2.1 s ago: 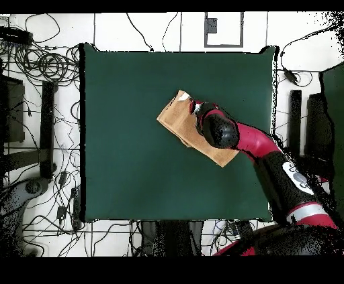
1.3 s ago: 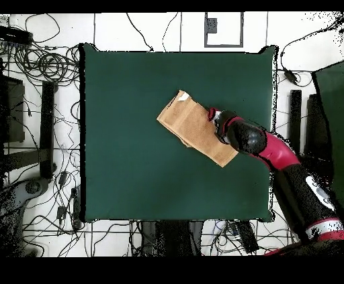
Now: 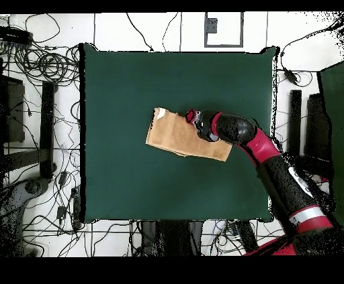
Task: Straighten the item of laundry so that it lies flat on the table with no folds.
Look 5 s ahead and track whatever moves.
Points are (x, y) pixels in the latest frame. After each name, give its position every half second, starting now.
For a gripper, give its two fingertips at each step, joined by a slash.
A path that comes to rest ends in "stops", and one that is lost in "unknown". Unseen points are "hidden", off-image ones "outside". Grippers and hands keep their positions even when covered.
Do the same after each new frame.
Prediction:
tan folded towel: (190, 136) (188, 136) (187, 139) (187, 142) (188, 145) (189, 146) (189, 146) (190, 145) (188, 138) stops
gripper: (181, 114)/(188, 118) (177, 115)/(184, 119) (173, 122)/(180, 125) (173, 130)/(180, 134) (176, 133)/(183, 138) (176, 139)/(184, 143) (180, 138)/(187, 142) (182, 141)/(190, 146) (182, 150)/(190, 155) (188, 147)/(196, 152) (211, 113)/(219, 119)

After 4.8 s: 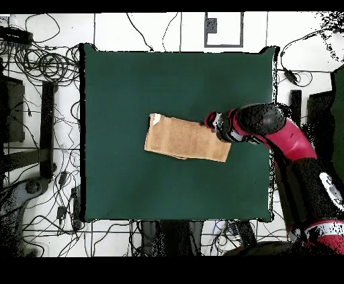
gripper: (199, 131)/(208, 136) (211, 112)/(219, 118) (198, 121)/(205, 126) (185, 128)/(192, 133) (179, 116)/(187, 121) (186, 101)/(194, 105) (187, 96)/(195, 100) (182, 99)/(189, 104) (180, 106)/(186, 111) (174, 95)/(181, 102) (167, 77)/(174, 85)

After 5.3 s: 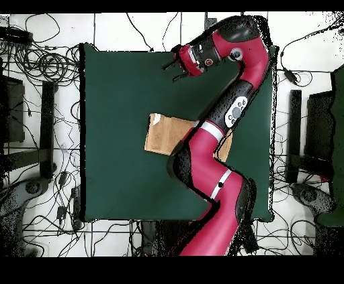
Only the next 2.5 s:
gripper: (165, 67)/(172, 76) (165, 63)/(171, 73) (164, 60)/(168, 71) (154, 65)/(158, 77) (149, 62)/(149, 75) (117, 67)/(113, 80)

